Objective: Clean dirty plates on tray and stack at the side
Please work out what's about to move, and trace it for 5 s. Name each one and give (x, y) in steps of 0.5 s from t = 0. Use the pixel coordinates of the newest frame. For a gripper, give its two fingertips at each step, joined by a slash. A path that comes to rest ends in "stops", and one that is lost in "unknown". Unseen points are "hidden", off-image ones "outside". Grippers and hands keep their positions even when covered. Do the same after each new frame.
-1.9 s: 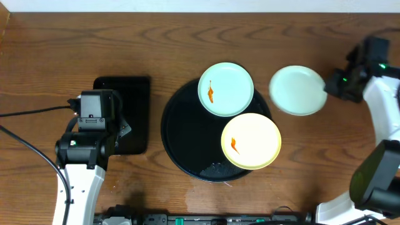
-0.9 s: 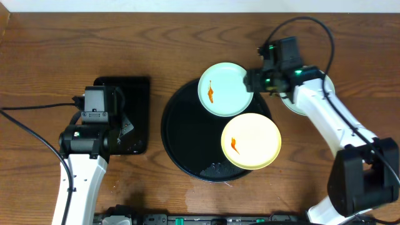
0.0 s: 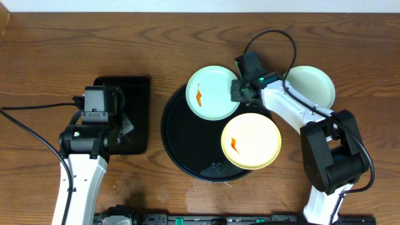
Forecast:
mint green plate: (213, 92) (201, 112) (196, 116) (197, 116) (197, 116) (196, 118) stops
orange and green sponge: hidden (130, 114) (157, 110) (191, 107) (198, 108) (192, 118) (189, 121) (191, 111) (189, 116) (168, 119) (130, 125)
robot's left gripper: (112, 125)/(113, 124) (128, 119)/(129, 119) (158, 113)/(159, 112) (187, 109)/(188, 109) (198, 109)/(199, 109) (196, 119)/(197, 119) (173, 124)/(174, 124) (183, 109)/(184, 108) (189, 119)/(190, 118) (166, 118)/(167, 118) (118, 104)/(120, 103)
robot's right gripper: (240, 93)/(240, 93) (227, 109)/(227, 109) (223, 111)/(223, 111) (223, 111)/(223, 111) (223, 111)/(223, 111) (223, 112)/(223, 112) (222, 113)/(222, 113) (222, 113)/(222, 113) (222, 113)/(222, 113) (221, 113)/(221, 113) (221, 106)/(221, 106)

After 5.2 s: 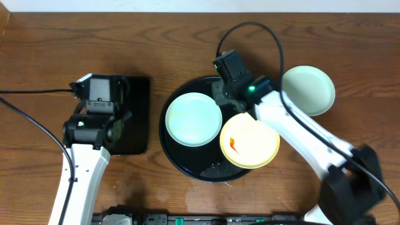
mint green plate: (194, 119) (194, 119) (194, 119) (199, 113) (217, 90) (216, 93) (217, 93) (214, 95) (208, 101) (207, 93) (211, 88)
robot's right gripper: (223, 85)/(223, 85) (210, 102)/(221, 98) (214, 113)/(214, 113) (221, 95)/(221, 95) (222, 73)/(222, 73) (233, 76)/(244, 71) (239, 87)/(251, 87) (236, 94)/(245, 94) (230, 95)/(230, 95) (230, 87)/(230, 87) (225, 73)/(225, 73)

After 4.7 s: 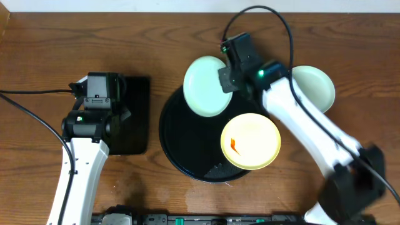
mint green plate: (208, 86) (213, 90) (218, 94) (219, 94) (219, 93) (218, 89) (217, 84) (216, 80) (216, 80) (218, 79) (246, 76)
robot's right gripper: (229, 73)/(229, 73) (225, 77)/(226, 76) (242, 87)/(262, 86) (240, 92)/(254, 94) (234, 94)/(247, 96) (228, 92)/(237, 93) (233, 93)/(233, 93) (245, 71)/(245, 71) (237, 71)/(237, 71) (237, 68)/(237, 68) (266, 71)/(266, 71)

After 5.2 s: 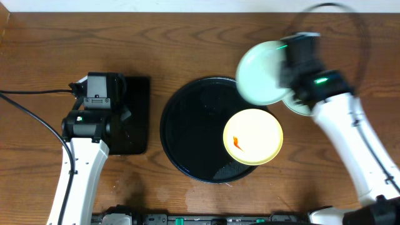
mint green plate: (267, 73) (304, 80) (311, 86) (308, 90) stops
yellow plate: (253, 137) (253, 137) (253, 137) (253, 137) (253, 137) (253, 137) (253, 137) (248, 125) (222, 113) (214, 119) (213, 117)
orange and green sponge: (112, 124) (112, 124) (112, 124) (112, 124) (112, 124) (112, 124) (112, 124) (112, 124) (115, 119) (158, 102) (195, 106)
robot's left gripper: (105, 112)/(106, 111) (105, 112)/(106, 111) (105, 112)/(106, 111) (105, 112)/(106, 111) (105, 112)/(106, 111) (105, 112)/(106, 111) (105, 112)/(106, 111) (105, 112)/(106, 111) (115, 108)/(116, 107) (153, 105)/(154, 104) (195, 109)/(197, 109)
robot's right gripper: (297, 70)/(297, 70) (348, 89)/(348, 89) (341, 96)/(341, 96) (323, 94)/(333, 102) (283, 118)/(309, 130) (276, 133)/(298, 143) (272, 134)/(286, 141) (274, 133)/(274, 133) (248, 114)/(248, 114) (238, 120)/(238, 120) (239, 119)/(239, 119)

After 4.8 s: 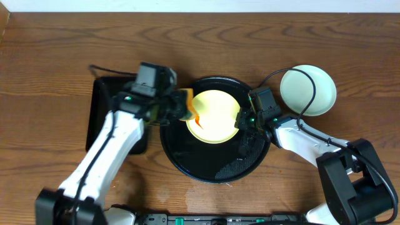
yellow plate: (214, 117) (212, 117) (212, 117) (212, 117) (212, 117) (212, 117) (208, 115) (202, 112) (201, 104) (221, 89) (233, 88)
orange and green sponge: (186, 105) (212, 108) (211, 116) (208, 118) (206, 116) (203, 114) (182, 110) (148, 105) (119, 101) (115, 101) (115, 101)
robot's left gripper: (184, 107)/(185, 107) (211, 111)/(212, 110) (213, 119)/(214, 119) (195, 124)/(196, 124) (191, 108)/(192, 108) (203, 112)/(204, 111) (184, 116)/(185, 116) (156, 87)/(157, 87) (108, 96)/(109, 96) stops
robot's right gripper: (239, 119)/(239, 119) (237, 120)/(237, 120) (237, 120)/(237, 120) (237, 120)/(237, 120) (237, 120)/(237, 120) (237, 120)/(237, 120) (236, 120)/(236, 120) (235, 115)/(235, 115) (223, 88)/(223, 88) (230, 74)/(230, 74) (236, 78)/(236, 78)

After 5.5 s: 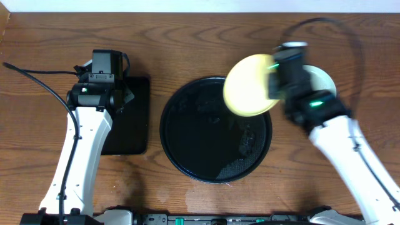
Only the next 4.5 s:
pale green plate: (308, 91) (308, 91) (309, 91) (309, 91) (309, 91) (309, 91) (302, 92) (294, 93) (289, 93) (289, 93)
mint green plate: (308, 90) (308, 90) (309, 90) (309, 90) (309, 90) (309, 90) (302, 91) (294, 91) (289, 92) (289, 92)
yellow plate: (255, 85) (323, 94) (359, 91) (366, 92) (367, 91) (367, 91) (359, 86) (350, 81) (335, 76) (295, 71)
robot's right gripper: (286, 75)/(286, 75) (348, 85)/(348, 85) (338, 84)/(352, 91) (351, 94)/(370, 111) (389, 113)/(398, 132) (384, 109)/(392, 125) (379, 103)/(390, 118) (380, 107)/(380, 107) (367, 90)/(367, 90) (324, 78)/(324, 78)

